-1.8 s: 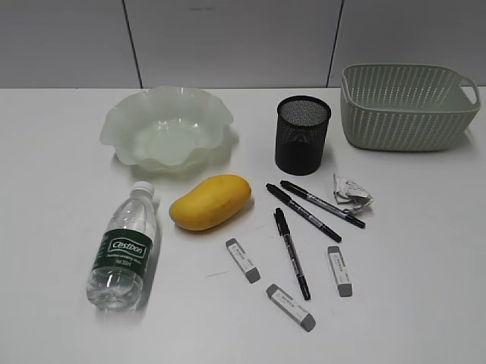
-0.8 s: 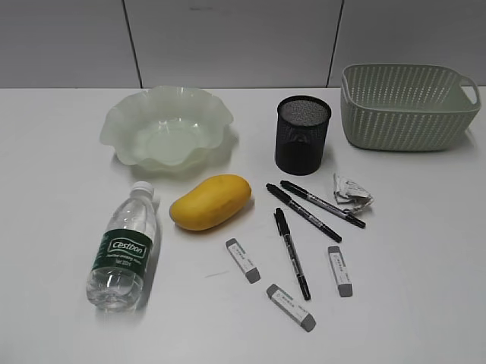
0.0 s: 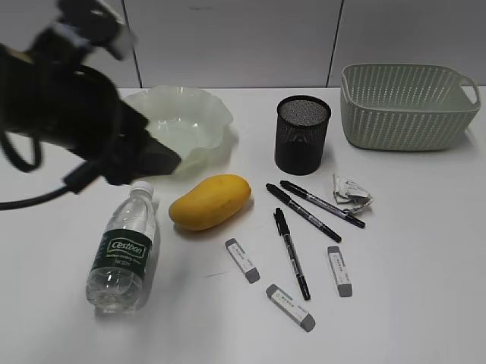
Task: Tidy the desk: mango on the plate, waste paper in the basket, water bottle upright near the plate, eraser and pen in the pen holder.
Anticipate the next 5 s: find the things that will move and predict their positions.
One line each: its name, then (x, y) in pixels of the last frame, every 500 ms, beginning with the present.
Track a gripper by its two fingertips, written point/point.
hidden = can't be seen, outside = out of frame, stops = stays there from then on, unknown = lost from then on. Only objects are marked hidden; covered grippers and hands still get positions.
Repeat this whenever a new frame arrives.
yellow mango: (210, 202) (210, 202) (209, 206) (211, 190) (192, 123) (167, 82) (181, 132) (182, 138) stops
robot's left gripper: (140, 128)/(167, 159) (211, 165)/(232, 199) (212, 179)/(231, 211) (210, 194)/(226, 225) (195, 53)/(223, 84) (158, 101)/(186, 119) (164, 92)/(195, 107) (107, 72)/(134, 82) outside outside outside
robot's right gripper: outside outside outside outside outside outside outside outside outside outside (445, 156)/(475, 150)

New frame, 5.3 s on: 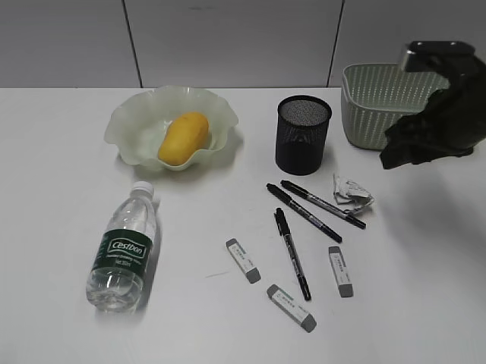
crumpled paper: (352, 194) (357, 175) (381, 120) (413, 63) hidden hidden hidden hidden hidden hidden hidden
water bottle with green label: (124, 249) (124, 249) (124, 249) (124, 249) (124, 249) (124, 249) (124, 249) (122, 250) (121, 244) (120, 202) (119, 160)
robot's left gripper: outside outside outside outside outside outside outside (65, 180)/(103, 182) (119, 215)/(156, 220) (102, 173)/(131, 178) (107, 118)/(134, 131)
robot's right gripper: (390, 161)/(416, 157) (360, 204)/(377, 202) (397, 84)/(399, 84) (417, 68)/(456, 66) outside outside stops

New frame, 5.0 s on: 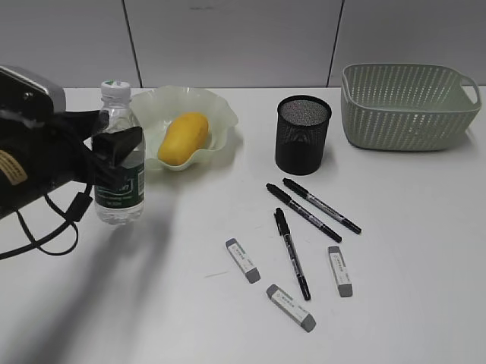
water bottle with green label: (119, 156) (121, 173) (122, 190) (115, 197) stops
black marker pen: (322, 206) (322, 206) (322, 206) (322, 206) (322, 206) (322, 206) (322, 206) (322, 206) (322, 206) (316, 167) (310, 121)
robot's left gripper: (110, 119)/(136, 132) (124, 141)/(149, 153) (111, 157)/(143, 175) (63, 101)/(106, 116) outside outside stops
robot's right gripper: outside outside outside outside outside outside (448, 188)/(472, 182) (315, 189)/(334, 181) (307, 201)/(321, 194) (301, 180)/(305, 179) outside

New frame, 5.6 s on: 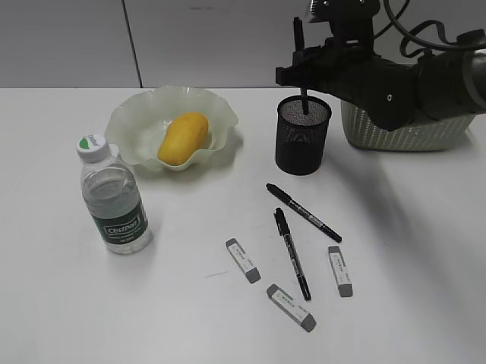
black marker pen: (301, 65) (310, 129) (305, 121) (305, 121) (305, 121) (305, 121) (305, 121) (305, 121) hidden (305, 121) (305, 121)
black marker pen: (292, 253) (292, 253) (292, 253) (292, 253) (292, 253) (292, 253) (292, 253) (289, 230) (302, 133) (323, 53) (312, 89)
grey and white eraser: (291, 307) (291, 307) (291, 307) (291, 307) (291, 307) (291, 307) (291, 307) (277, 319) (257, 334) stops
robot's left gripper: outside outside outside outside (68, 55)/(94, 67) (265, 180)/(297, 192) (272, 207)/(302, 214) (276, 219)/(284, 221) (323, 64)/(332, 66) (332, 2)/(339, 4) (322, 34)/(332, 38)
robot's right gripper: (296, 60)/(306, 59) (305, 52)/(336, 41) outside outside stops

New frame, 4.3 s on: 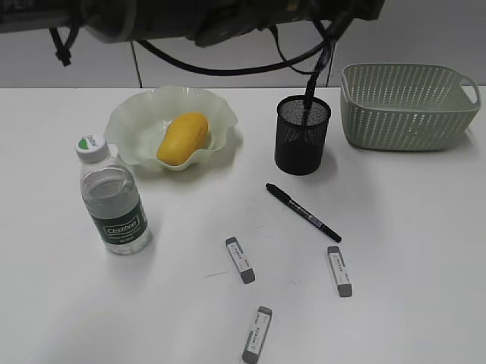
black marker pen: (329, 44) (315, 64) (308, 124) (309, 124) (309, 124) (309, 124) (309, 124) (309, 124) hidden hidden (309, 124)
black marker pen: (304, 212) (304, 212) (304, 212) (304, 212) (304, 212) (304, 212) (304, 212) (304, 212) (303, 211) (297, 205) (298, 94)
robot's left gripper: outside (325, 29)/(331, 31) (312, 31)/(334, 38) outside outside/(8, 145) outside stops
robot's right gripper: outside outside outside outside outside outside outside (345, 161)/(366, 147) (283, 200)/(300, 188) (283, 209)/(291, 204) (266, 22)/(274, 19)

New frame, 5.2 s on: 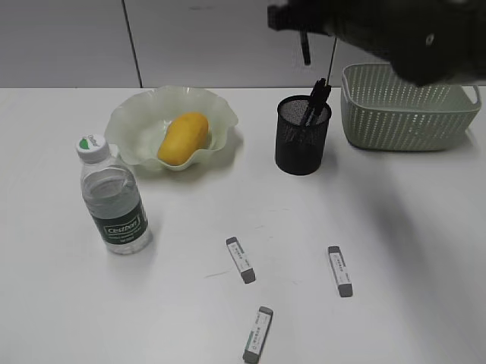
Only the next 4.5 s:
black marker pen: (301, 17) (303, 71) (305, 125) (305, 125) (305, 125) (305, 125) (305, 125) (305, 125) (305, 125) hidden
robot's left gripper: outside outside outside outside outside outside/(1, 113) (255, 242)/(284, 266) (243, 302)/(277, 324) (243, 313)/(271, 332) (287, 278)/(298, 284)
robot's right gripper: outside (282, 80)/(295, 77) (297, 56)/(331, 44) outside outside stops

